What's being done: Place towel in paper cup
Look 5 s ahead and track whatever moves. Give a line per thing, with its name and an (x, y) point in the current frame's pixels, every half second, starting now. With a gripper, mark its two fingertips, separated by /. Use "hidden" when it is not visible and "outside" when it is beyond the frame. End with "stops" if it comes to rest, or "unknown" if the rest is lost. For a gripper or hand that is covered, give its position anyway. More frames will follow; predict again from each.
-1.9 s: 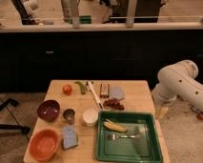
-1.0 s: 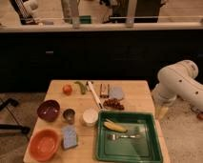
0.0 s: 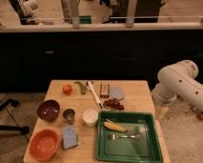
robot's right gripper: (157, 118)/(151, 95) (157, 118)/(151, 95) (157, 117)/(150, 94) (152, 108)/(143, 86) (150, 105)/(141, 84) (149, 105)/(140, 84) (144, 99)/(132, 80) (137, 97)/(125, 81) (127, 98)/(116, 82) (124, 99)/(113, 83) (122, 98)/(113, 83)

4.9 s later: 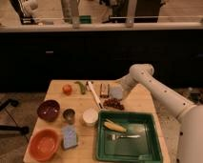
small light blue towel: (116, 93) (116, 93) (116, 93) (116, 93) (116, 93) (116, 93) (115, 93) (115, 92) (114, 91) (114, 91) (111, 89)
robot's right gripper: (123, 98)/(113, 83) (122, 99)/(113, 84) (122, 101)/(113, 86) (127, 103)/(117, 88) (126, 103)/(116, 88) (122, 101)/(112, 87) (121, 101)/(110, 86) (121, 101)/(111, 88) (119, 97)/(116, 93) (120, 96)/(119, 95) (115, 92)/(114, 91)

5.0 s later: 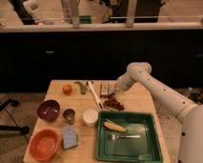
small light blue towel: (111, 89) (105, 91) (99, 92) (94, 93) (89, 97) (87, 104) (87, 111) (87, 116) (86, 116) (86, 115) (88, 116)
robot's right gripper: (115, 92)/(114, 91) (106, 90)/(106, 89) (103, 91)/(102, 90) (98, 91)/(97, 90) (94, 92)/(93, 92) (92, 99)/(91, 98) (92, 106)/(91, 106) (92, 110)/(90, 109) (91, 112)/(89, 110) (94, 114)/(85, 108) (100, 117)/(80, 104)

